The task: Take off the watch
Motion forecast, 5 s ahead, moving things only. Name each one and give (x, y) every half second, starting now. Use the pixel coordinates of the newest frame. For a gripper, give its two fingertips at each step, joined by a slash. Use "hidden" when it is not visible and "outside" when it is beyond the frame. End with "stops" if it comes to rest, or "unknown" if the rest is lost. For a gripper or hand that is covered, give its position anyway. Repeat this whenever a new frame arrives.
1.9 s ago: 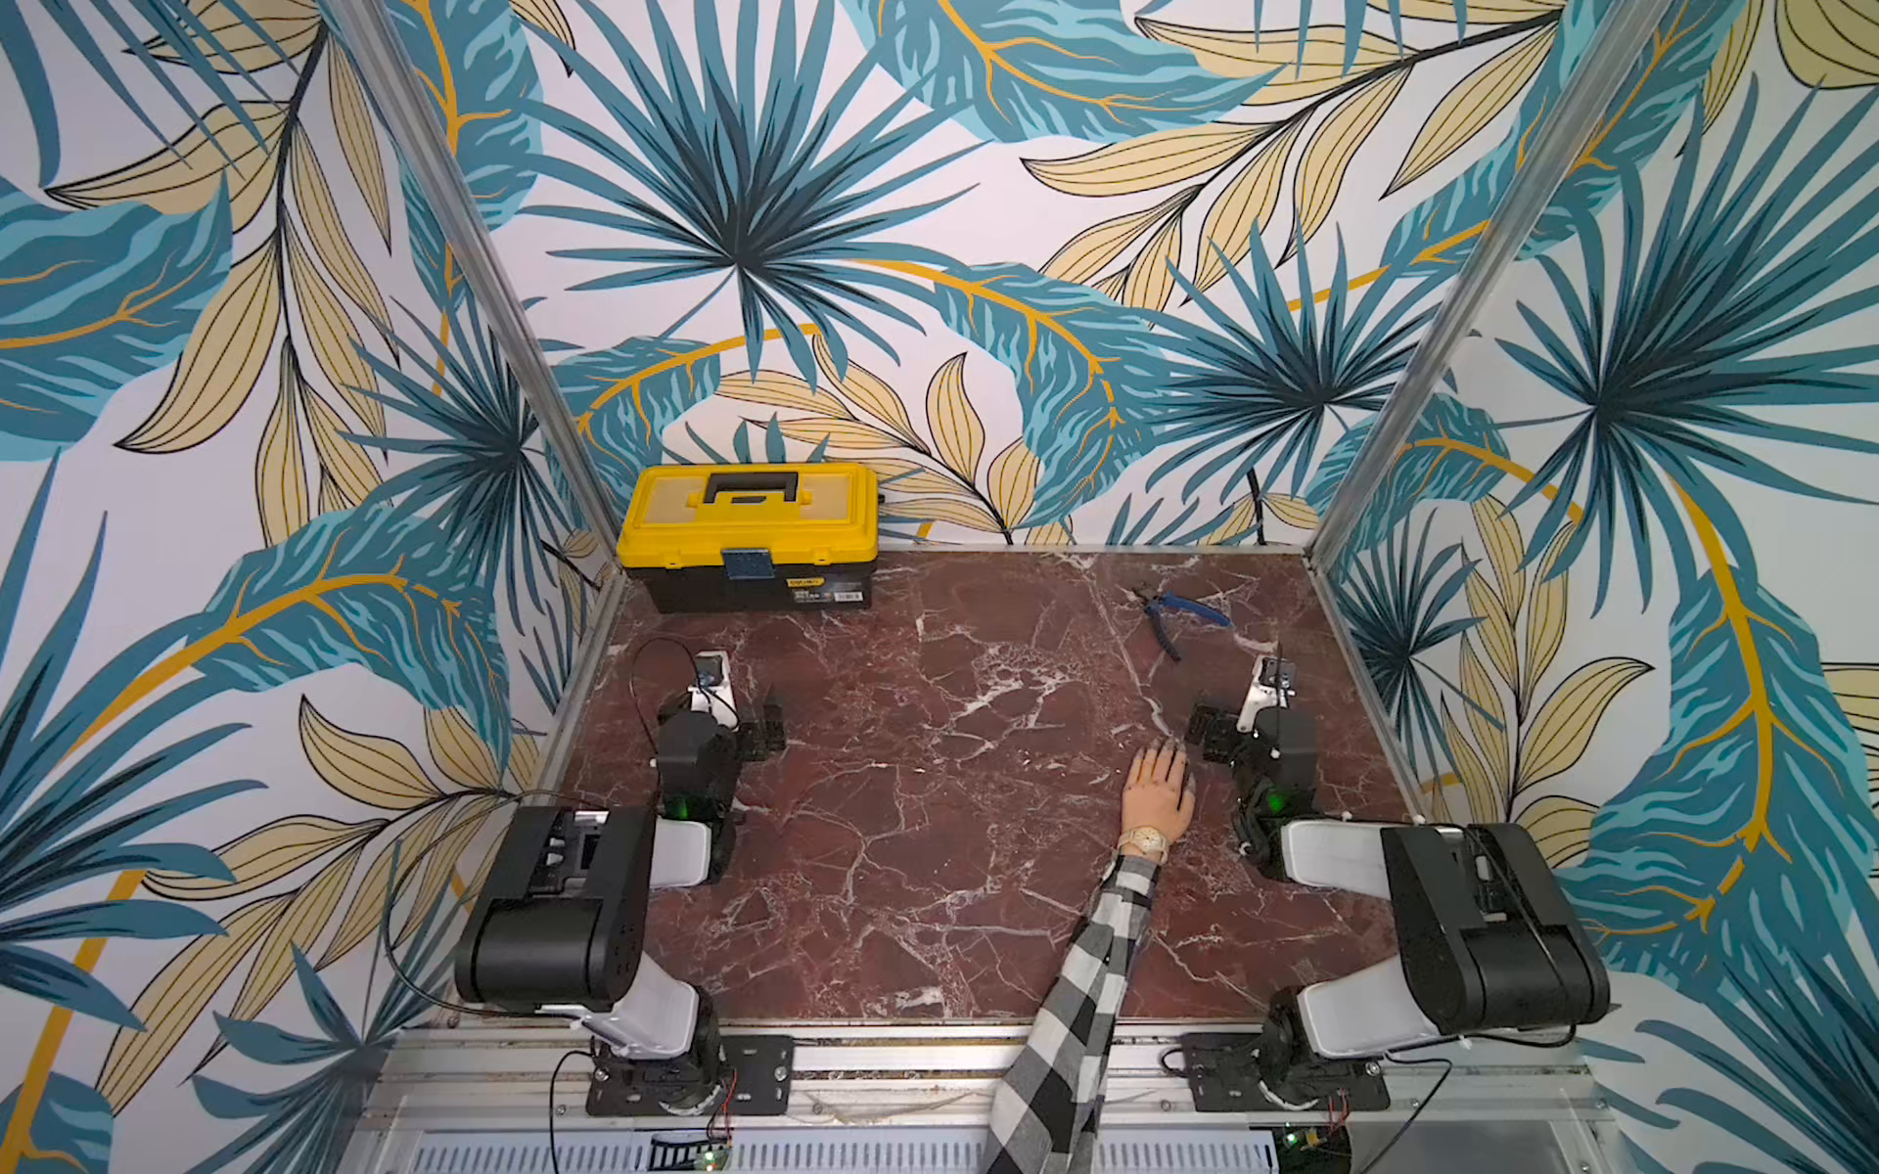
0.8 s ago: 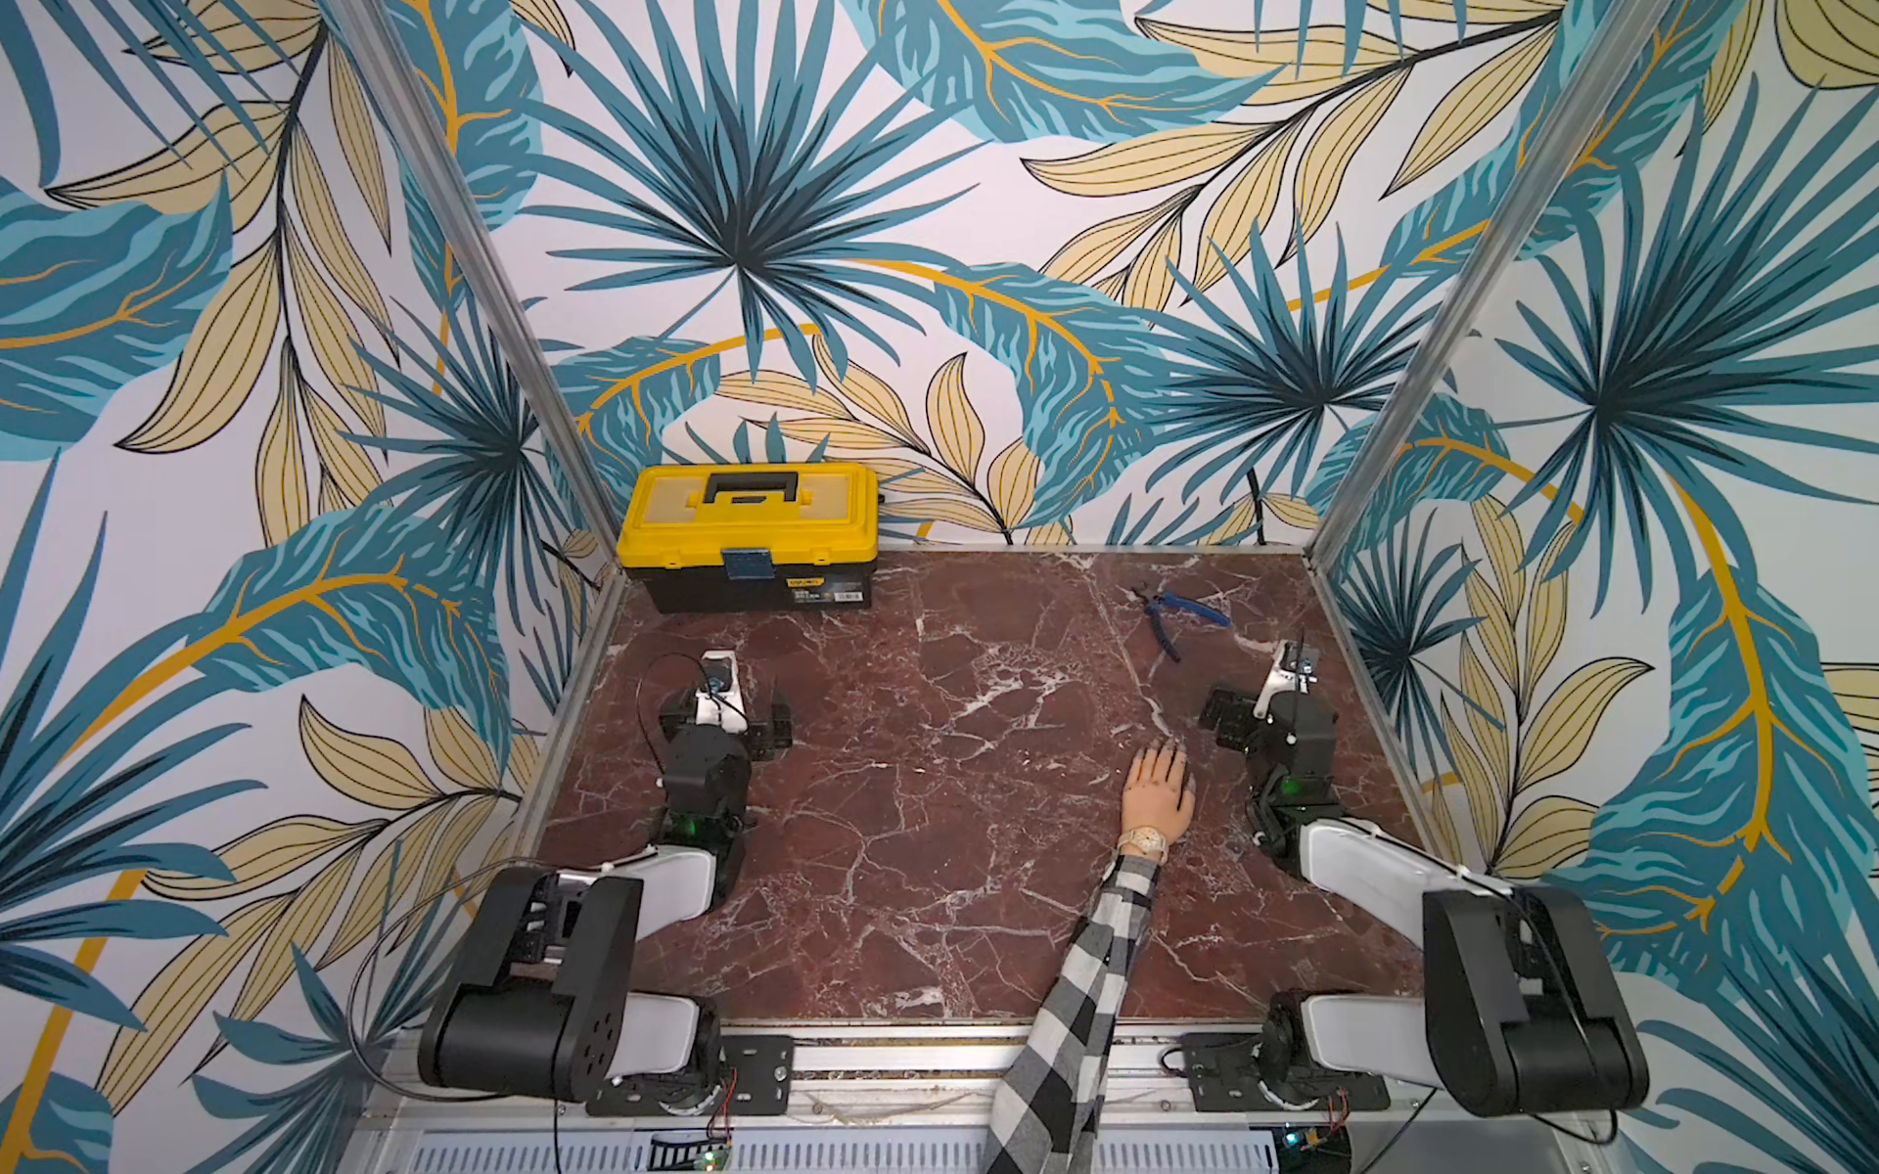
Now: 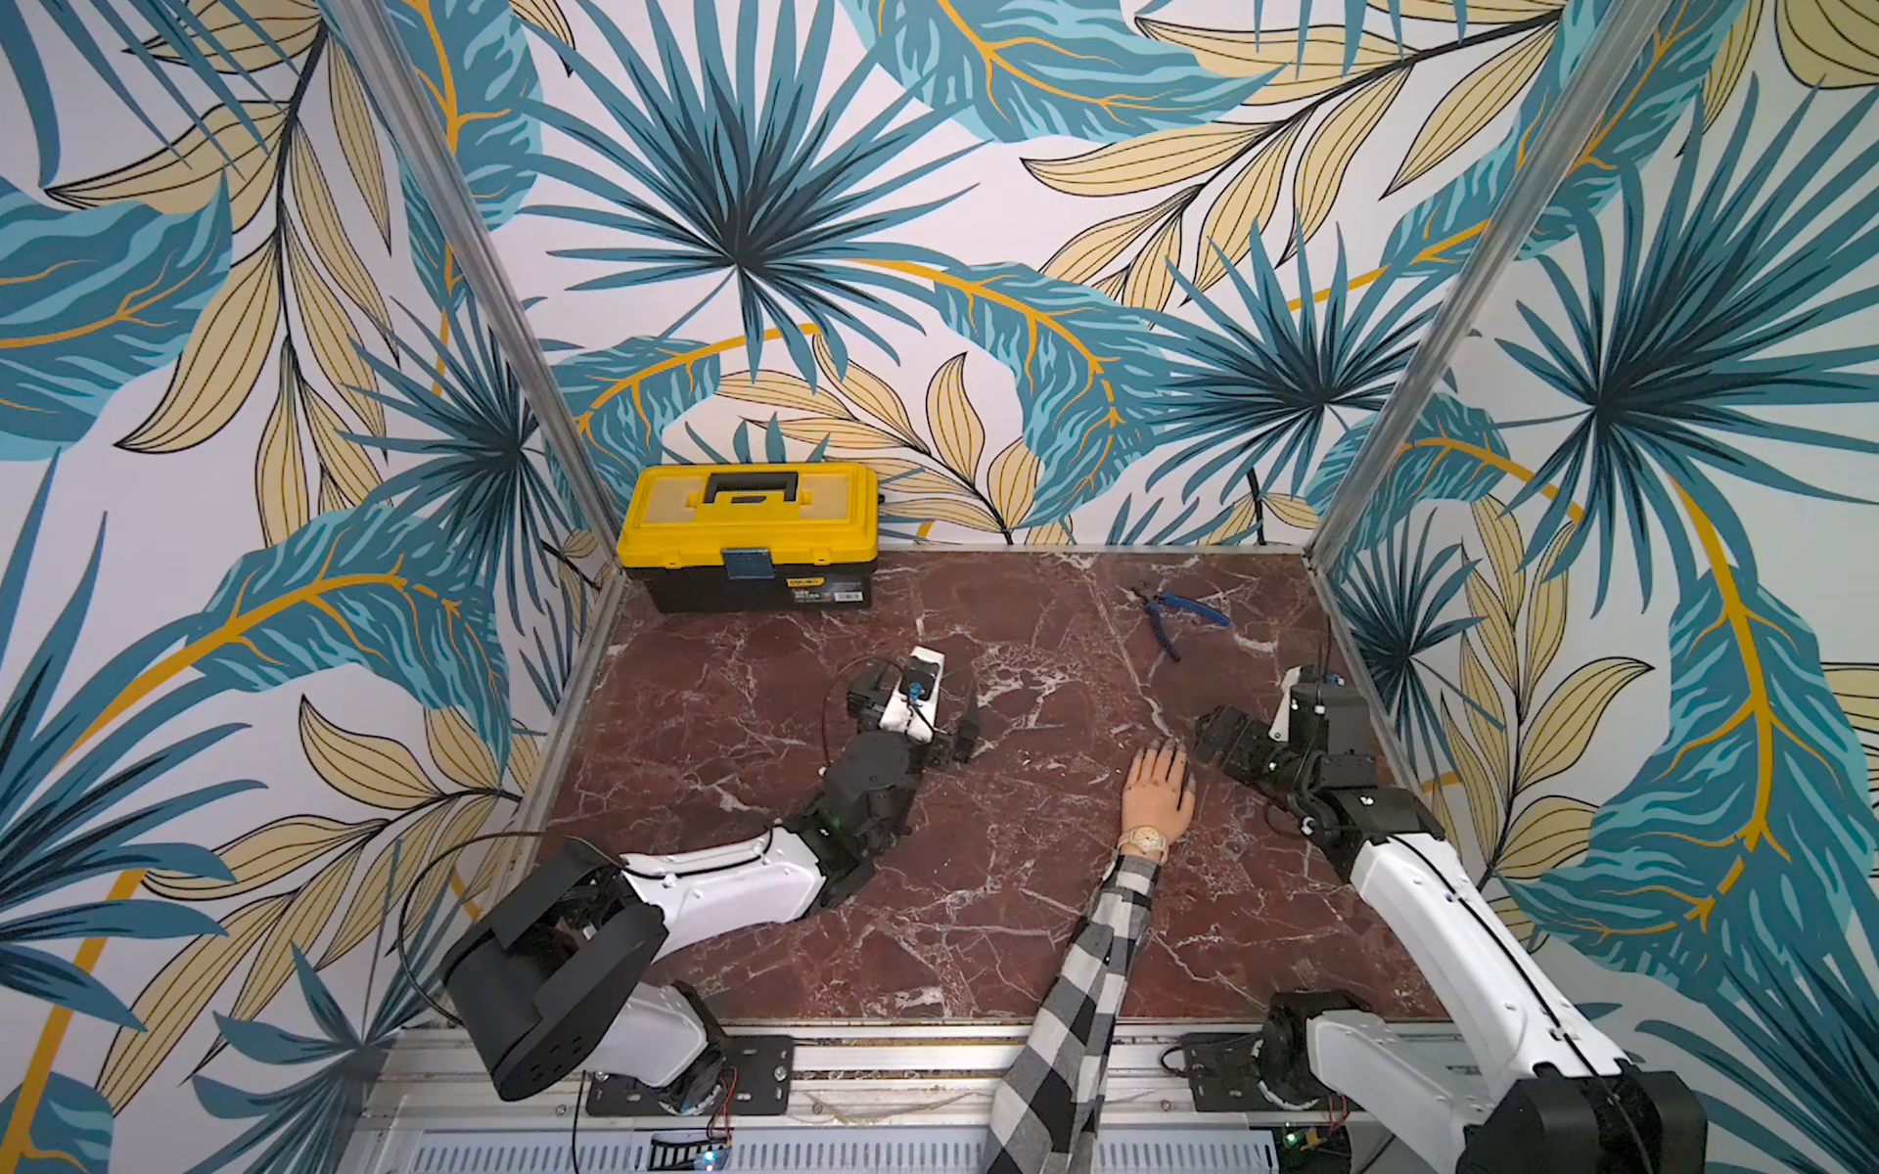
mannequin arm in plaid sleeve: (1089, 966) (1089, 966) (1089, 966) (1089, 966) (1087, 966) (1081, 966) (1074, 963) (1069, 963) (1064, 963) (1053, 963) (1048, 957)
left gripper: (869, 678)/(972, 716) (989, 737)/(1077, 775) (1089, 813)/(1154, 872) (1103, 822)/(1159, 880) (1110, 829)/(1158, 886) (1105, 831)/(1149, 886) (1097, 828)/(1139, 884) (1093, 828)/(1130, 879) (1091, 828)/(1122, 873) (1083, 828)/(1107, 869) (993, 765)/(997, 814)
right gripper: (1195, 737)/(1216, 710) (1171, 781)/(1198, 754) (1166, 792)/(1195, 763) (1162, 801)/(1191, 770) (1155, 800)/(1187, 775) (1142, 788)/(1177, 777) (1137, 780)/(1170, 776) (1132, 780)/(1164, 777) (1128, 784)/(1160, 779) (1129, 791)/(1159, 783) (1133, 773)/(1160, 759)

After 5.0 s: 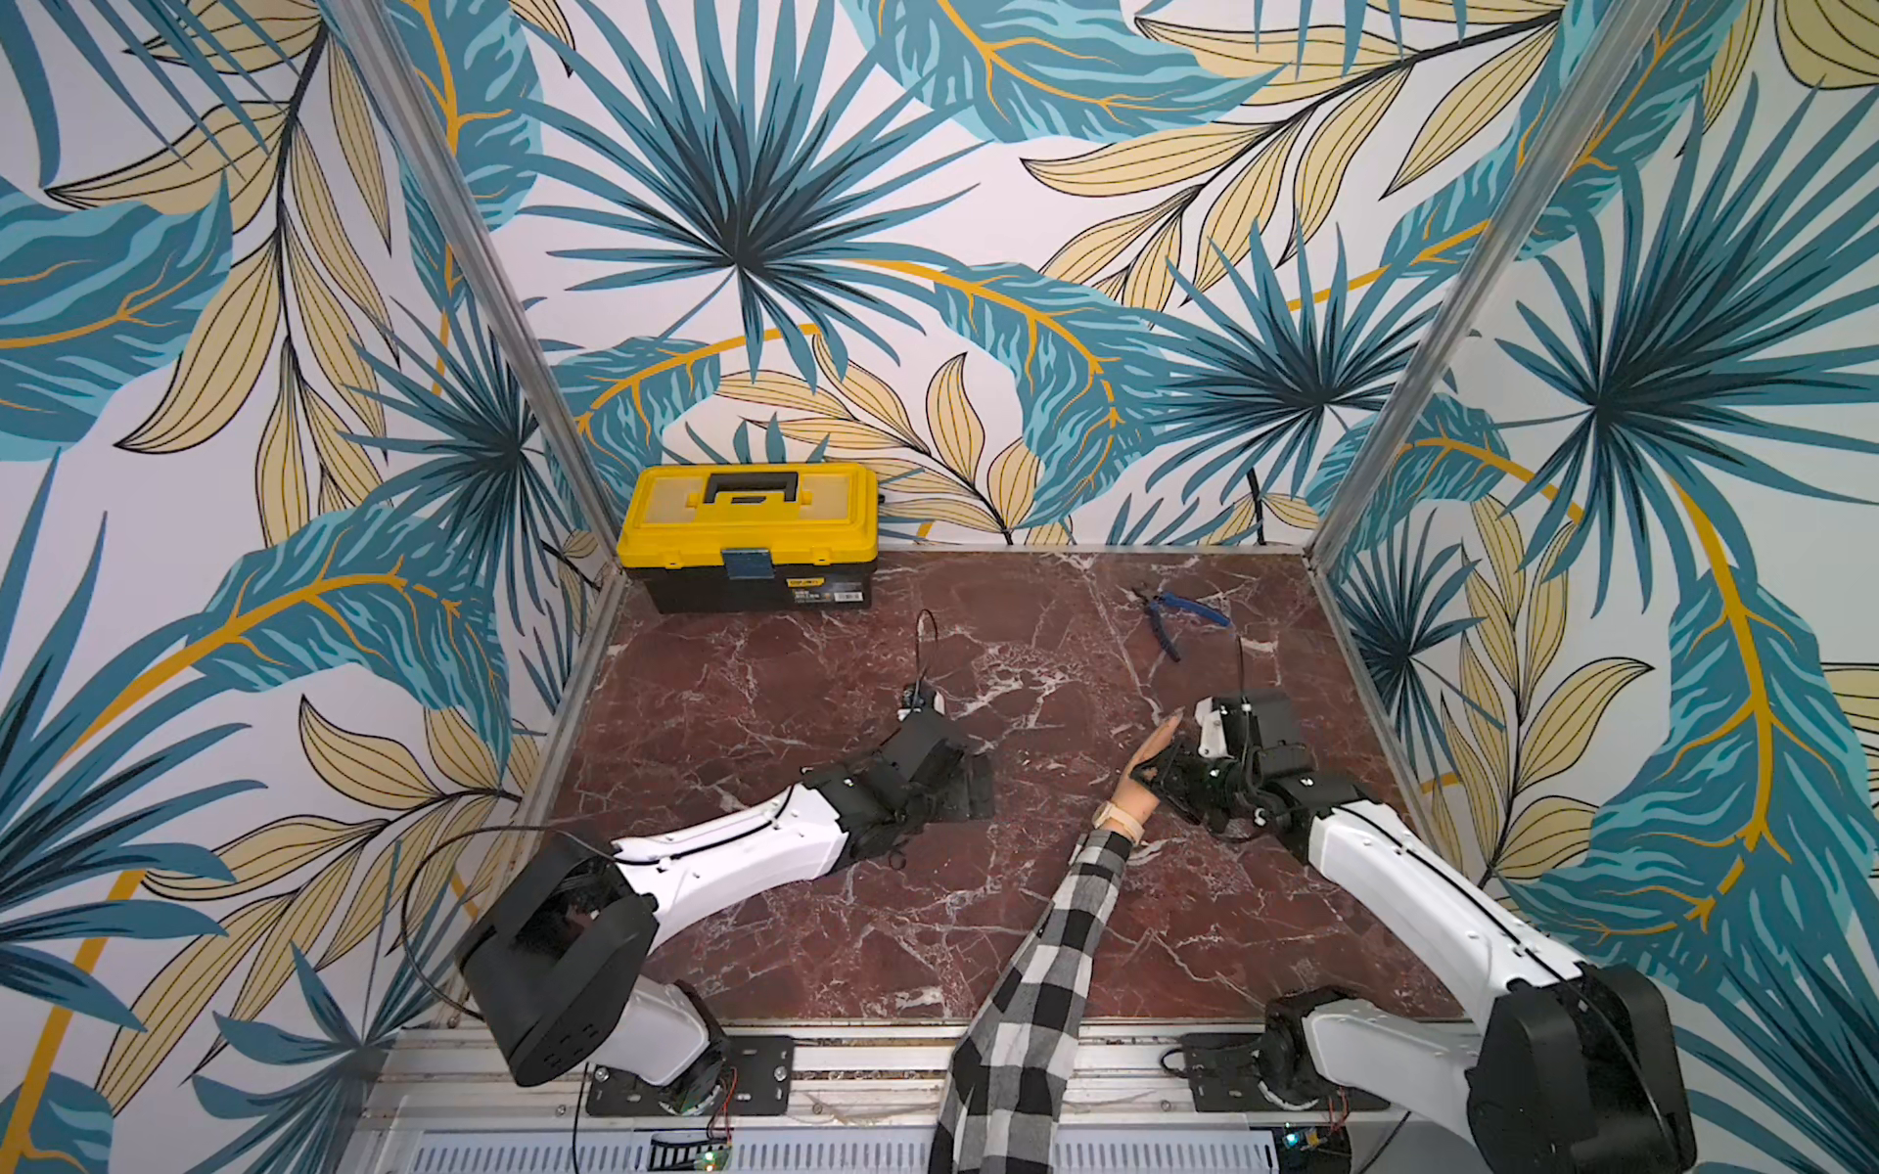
beige wristwatch: (1119, 819) (1084, 807) (1040, 797) (1012, 800) (1007, 801) (1007, 801) (981, 792) stops
mannequin arm in plaid sleeve: (1048, 957) (1038, 954) (1015, 952) (994, 951) (989, 951) stops
left gripper: (986, 760)/(989, 810) (925, 750)/(931, 800) (904, 755)/(910, 805) (904, 762)/(912, 809) (916, 748)/(925, 798) (928, 734)/(936, 784) (931, 734)/(939, 784) (941, 734)/(949, 784) (954, 753)/(961, 800) stops
right gripper: (1133, 772)/(1160, 757) (1079, 752)/(1106, 760) (1008, 741)/(1036, 751) (950, 730)/(982, 739) (992, 737)/(1004, 710) (989, 757)/(1004, 725) (963, 734)/(986, 704) (985, 734)/(1001, 702) (999, 767)/(1009, 732) (994, 784)/(1003, 749) (976, 784)/(987, 749)

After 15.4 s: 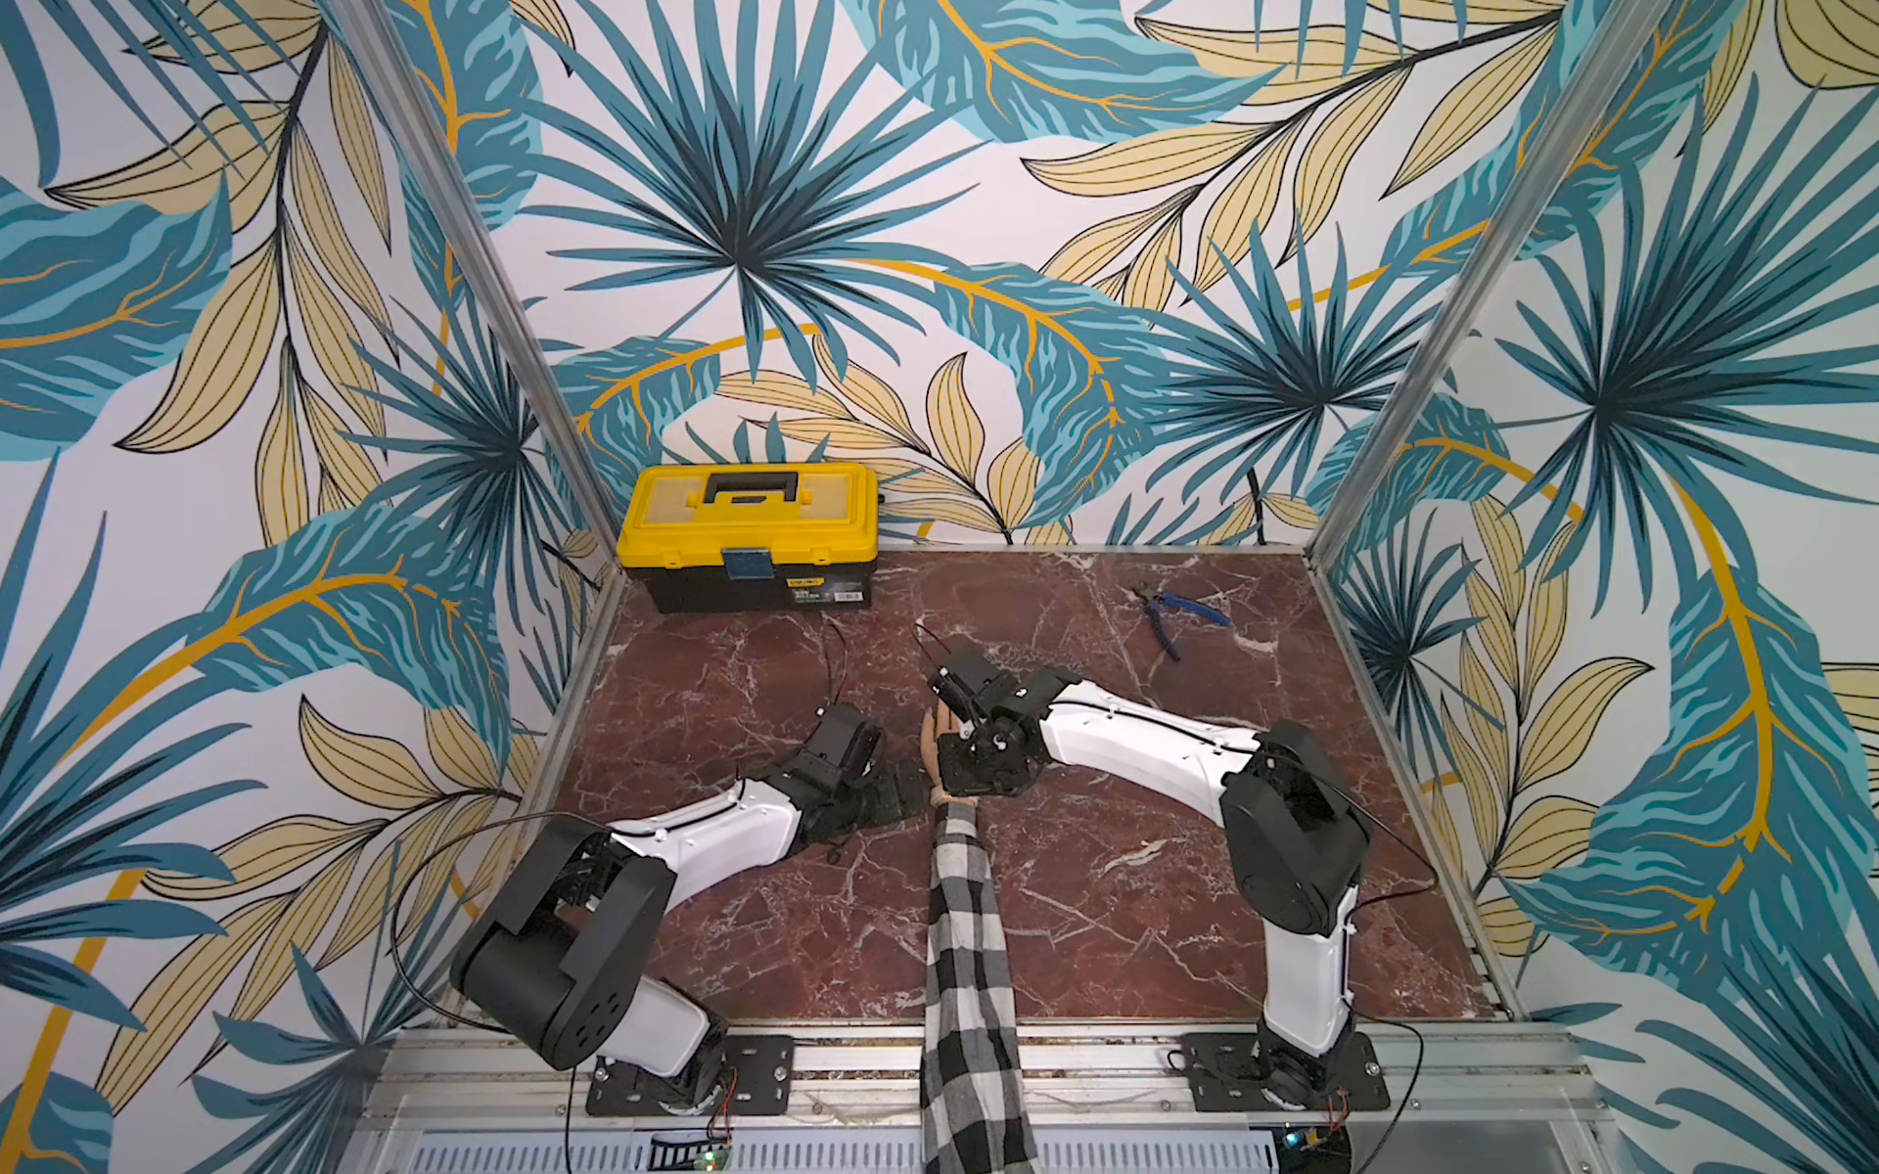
right gripper: (943, 787)/(939, 745) (945, 783)/(954, 749) (948, 779)/(969, 753) (955, 760)/(977, 742) (952, 763)/(965, 734) (947, 777)/(953, 738) (944, 786)/(945, 745) (949, 788)/(957, 752) (954, 781)/(973, 758) (963, 753)/(985, 736) (964, 753)/(975, 723)

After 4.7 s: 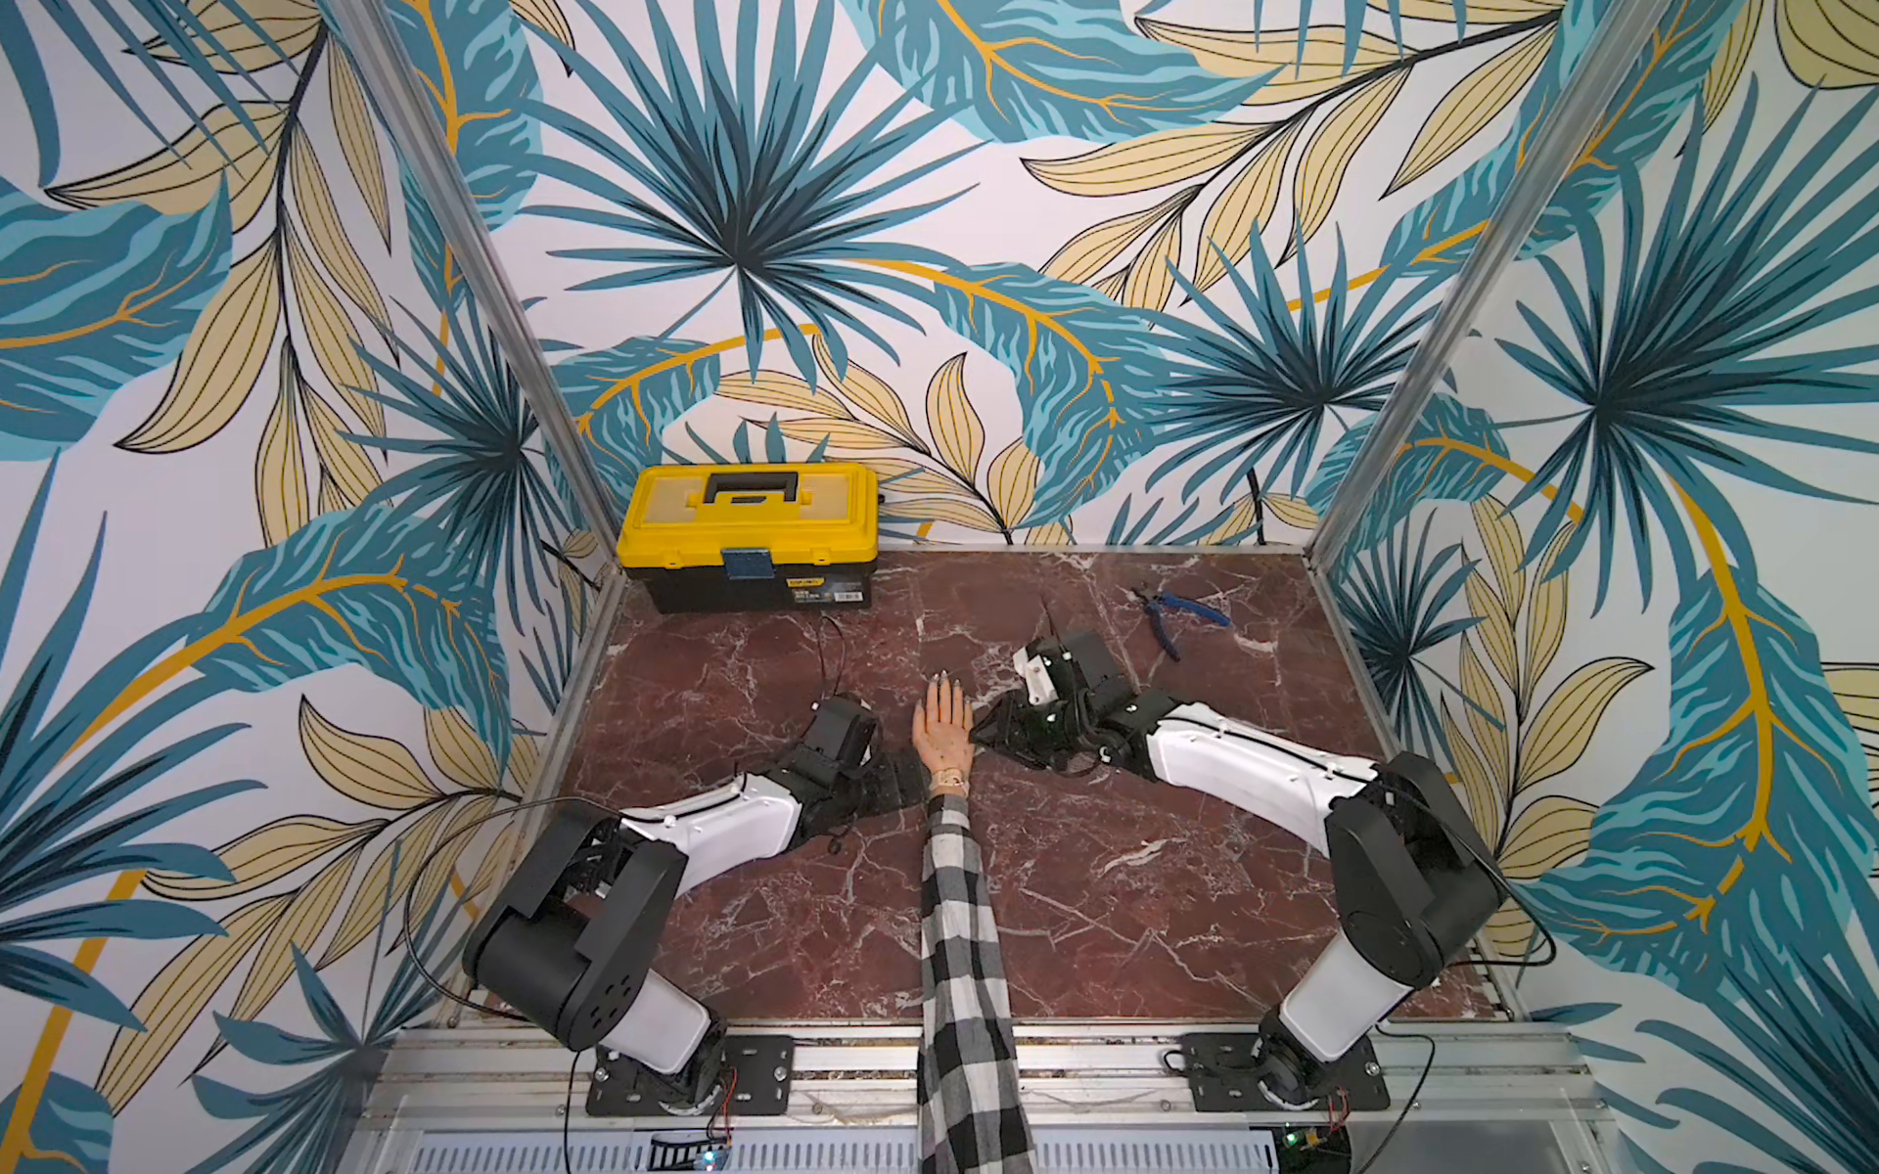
right gripper: (969, 737)/(989, 719) (960, 763)/(966, 725) (948, 772)/(948, 731) (938, 774)/(938, 733) (951, 770)/(951, 729) (946, 771)/(946, 730) (939, 778)/(939, 734) (952, 773)/(965, 742) (945, 754)/(969, 737) (934, 743)/(948, 713) (936, 772)/(934, 731)

